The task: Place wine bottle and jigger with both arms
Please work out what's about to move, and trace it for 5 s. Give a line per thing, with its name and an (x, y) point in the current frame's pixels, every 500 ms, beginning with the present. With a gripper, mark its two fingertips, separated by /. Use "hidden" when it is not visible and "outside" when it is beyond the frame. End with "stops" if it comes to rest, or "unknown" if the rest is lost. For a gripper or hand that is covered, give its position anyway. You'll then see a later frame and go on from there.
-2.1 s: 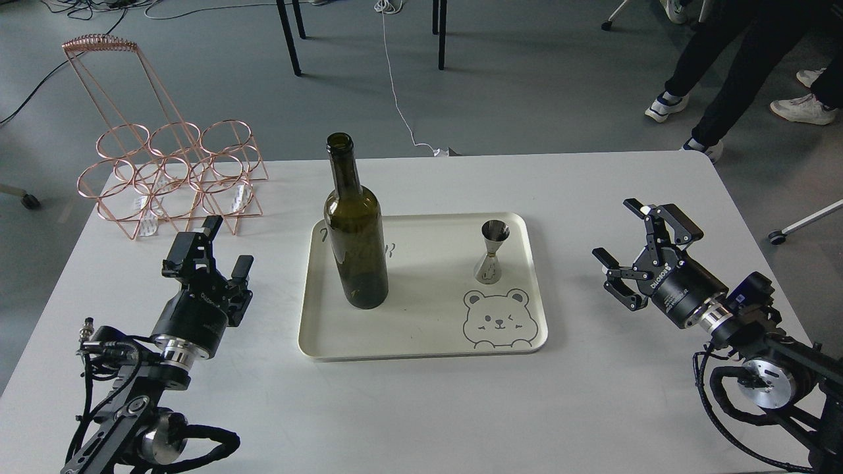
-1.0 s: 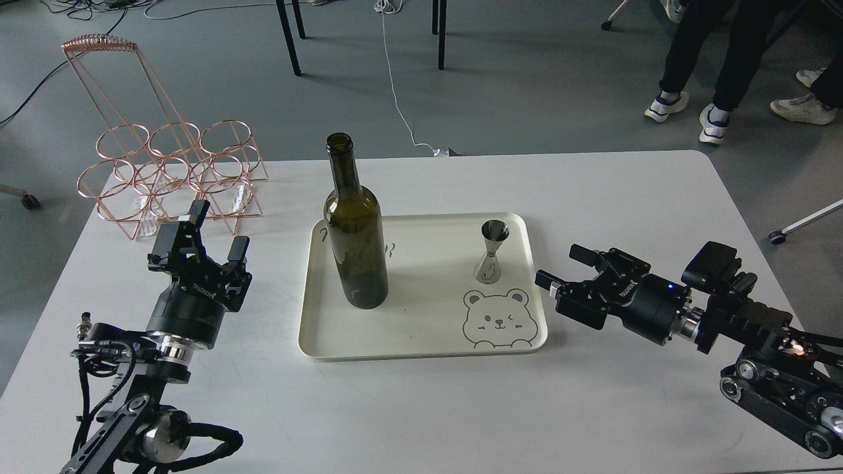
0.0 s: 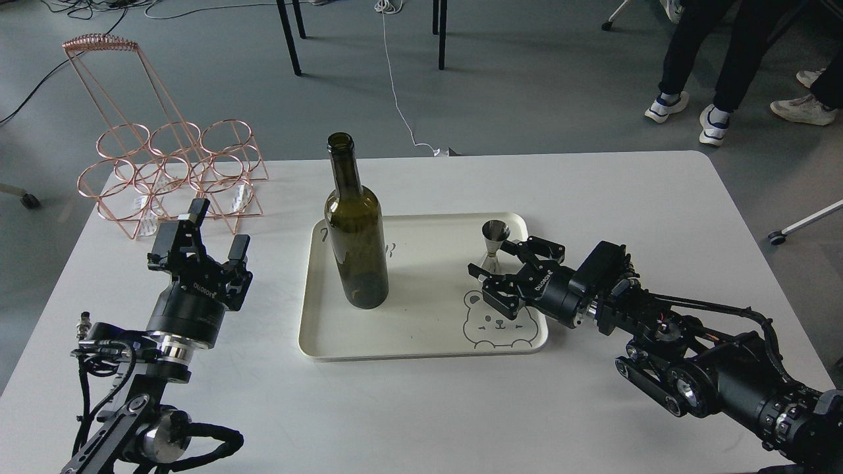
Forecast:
steel jigger: (491, 252) (485, 254) (544, 207) (626, 227) (644, 249) stops
robot's left gripper: (206, 202)/(247, 235) (206, 202)/(247, 235) (206, 201)/(247, 234) (210, 201)/(251, 234) (209, 198)/(251, 231) (209, 198)/(251, 231) (208, 197)/(250, 230) (204, 184)/(240, 219) (274, 223)/(239, 204) (312, 182)/(271, 141) (362, 190)/(325, 150)
robot's right gripper: (471, 267)/(491, 247) (475, 252)/(480, 247) (522, 205)/(528, 201) (624, 236)/(631, 233) (630, 245)/(644, 240) (628, 255)/(669, 240) (686, 296)/(726, 283) (658, 143)/(644, 190) (626, 154)/(599, 203) stops

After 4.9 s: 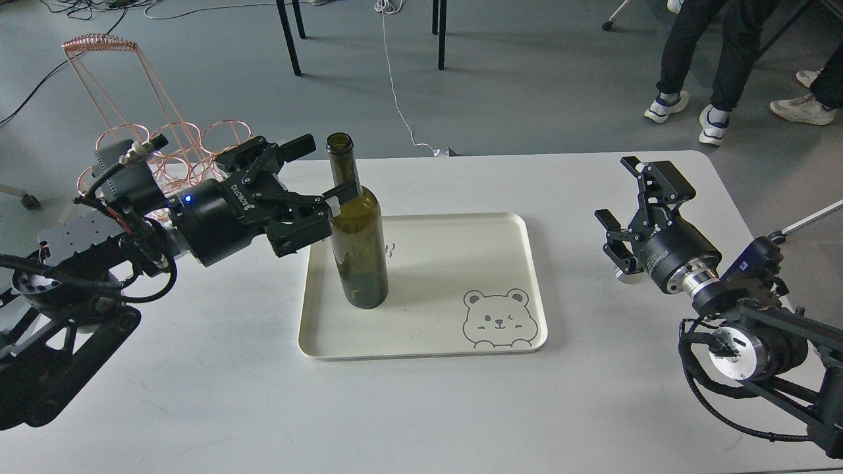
dark green wine bottle: (356, 232) (356, 232) (356, 232) (355, 229) (260, 89) (197, 74) (189, 83) (184, 86) (192, 94) (192, 105) (191, 120)
robot's left gripper: (360, 191)/(322, 150) (382, 190)/(348, 155) (386, 176)/(368, 157) (384, 162)/(380, 157) outside outside outside outside outside (194, 3)/(186, 1) (183, 28)/(176, 25)

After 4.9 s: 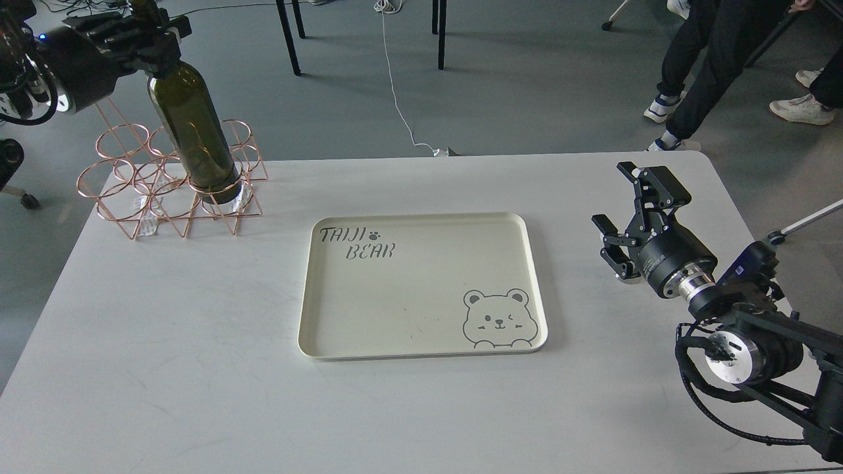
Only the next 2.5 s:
dark green wine bottle: (191, 117) (194, 130) (200, 141) (205, 153) stops
robot's left gripper: (185, 24)/(178, 22) (181, 45)/(173, 43) (189, 59)/(177, 56) (201, 67)/(166, 60) (199, 32)/(150, 24) outside

